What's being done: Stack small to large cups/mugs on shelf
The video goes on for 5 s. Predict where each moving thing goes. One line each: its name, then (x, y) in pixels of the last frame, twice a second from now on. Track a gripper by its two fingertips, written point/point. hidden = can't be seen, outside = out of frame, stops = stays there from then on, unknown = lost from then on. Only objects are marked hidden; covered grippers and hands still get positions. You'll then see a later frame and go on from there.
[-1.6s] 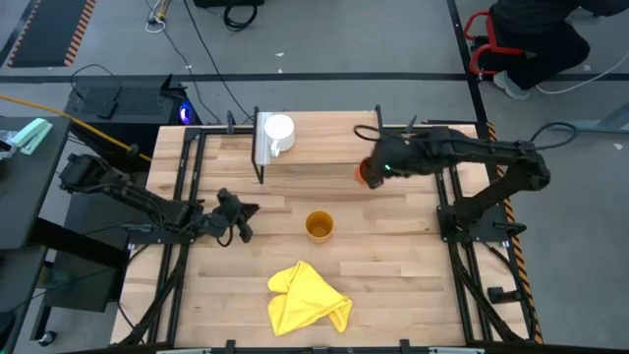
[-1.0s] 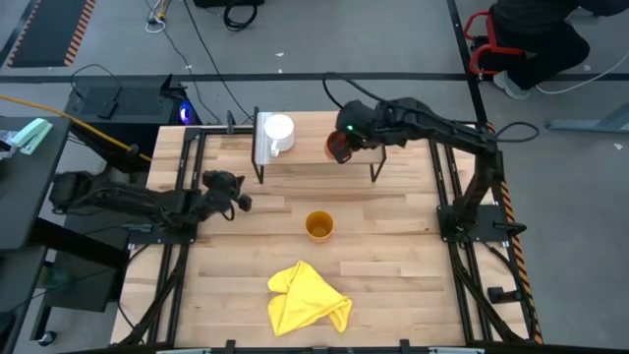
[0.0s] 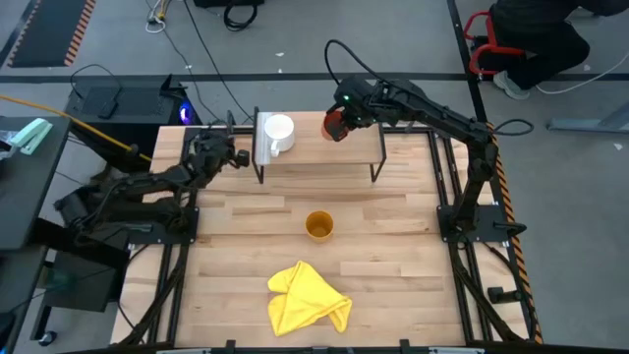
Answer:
robot's left gripper: (232, 139)/(233, 139) (245, 135)/(245, 135) (237, 137)/(238, 137) stops

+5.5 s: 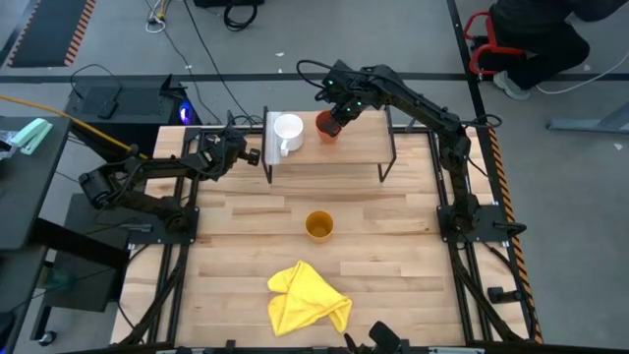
robot's left gripper: (240, 141)/(241, 141) (240, 141)/(240, 141) (238, 144)/(238, 145) (240, 152)/(241, 153) (243, 172)/(244, 172) (250, 178)/(250, 179) (252, 176)/(253, 177) (257, 176)/(257, 176) stops
robot's right gripper: (335, 120)/(338, 117) (336, 116)/(339, 112) (340, 112)/(344, 109) (346, 114)/(349, 110) (351, 130)/(354, 125) (362, 146)/(365, 141) (369, 180)/(372, 176) (357, 197)/(359, 193) (347, 198)/(347, 198) (338, 204)/(338, 203) (336, 218)/(337, 215)

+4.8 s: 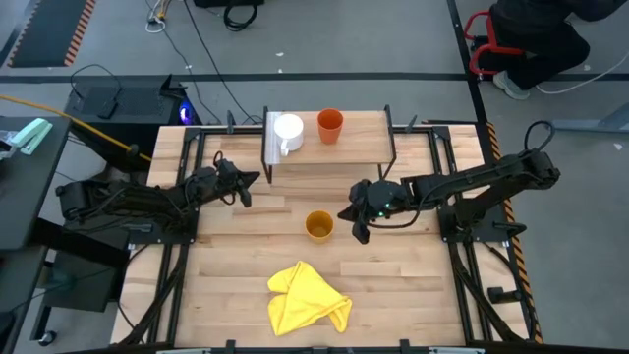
yellow cup: (319, 226) (319, 226) (319, 226) (318, 226) (325, 225) (332, 223) (339, 221) (353, 184) (369, 145) (370, 128) (367, 120)
robot's right gripper: (338, 216)/(338, 216) (326, 224)/(327, 219) (328, 216)/(330, 212) (327, 219)/(329, 214) (326, 220)/(327, 216) (327, 219)/(327, 218) (339, 211)/(340, 211) (353, 185)/(353, 185) (378, 136)/(378, 136) (387, 115)/(387, 115) (380, 105)/(380, 105)

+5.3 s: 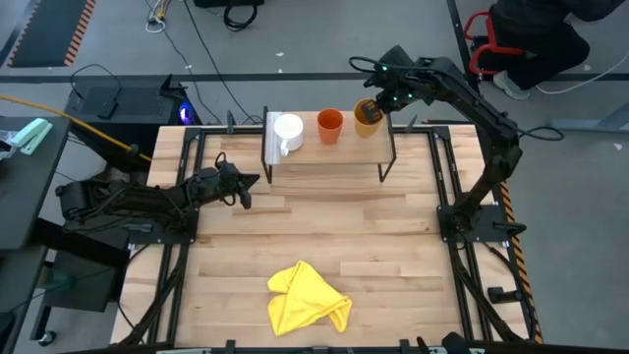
robot's left gripper: (259, 176)/(259, 176) (259, 177)/(259, 177) (259, 177)/(259, 177) (259, 177)/(259, 177) (259, 177)/(259, 177) (259, 177)/(259, 177) (259, 177)/(259, 177) (258, 178)/(259, 179) (258, 180)/(259, 180) (270, 203)/(270, 204) (265, 223)/(264, 224)
robot's right gripper: (378, 106)/(378, 106) (377, 111)/(377, 110) (374, 110)/(375, 110) (375, 111)/(377, 109) (382, 105)/(385, 104) (389, 110)/(392, 107) (398, 148)/(400, 144) (391, 184)/(391, 180) (389, 235)/(387, 231) (392, 258)/(390, 254) (394, 274)/(391, 270)

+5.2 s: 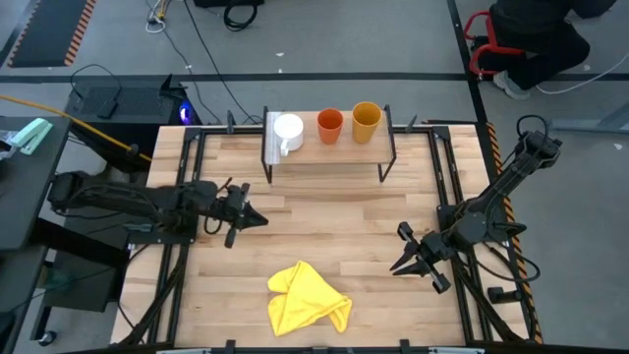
robot's left gripper: (268, 222)/(267, 224) (250, 209)/(250, 211) (238, 210)/(238, 211) (233, 208)/(233, 210) (239, 211)/(239, 213) (241, 215)/(241, 217) stops
robot's right gripper: (393, 275)/(390, 271) (393, 275)/(390, 271) (393, 267)/(390, 262) (398, 246)/(395, 242) (410, 235)/(407, 231) (403, 243)/(400, 240) (402, 244)/(400, 240) (402, 245)/(399, 241) (398, 239)/(396, 235) (416, 222)/(414, 218) (423, 217)/(421, 212)

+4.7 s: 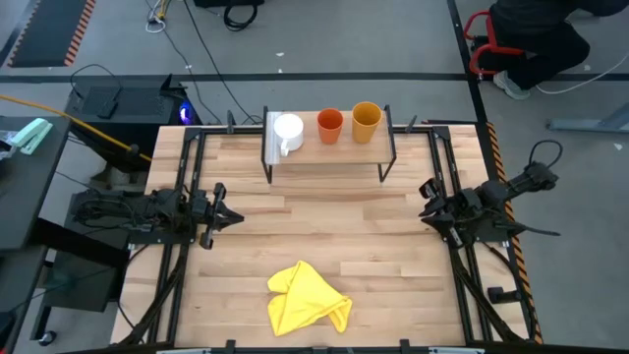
robot's right gripper: (421, 220)/(419, 216) (420, 218)/(418, 214) (405, 231)/(403, 227) stops

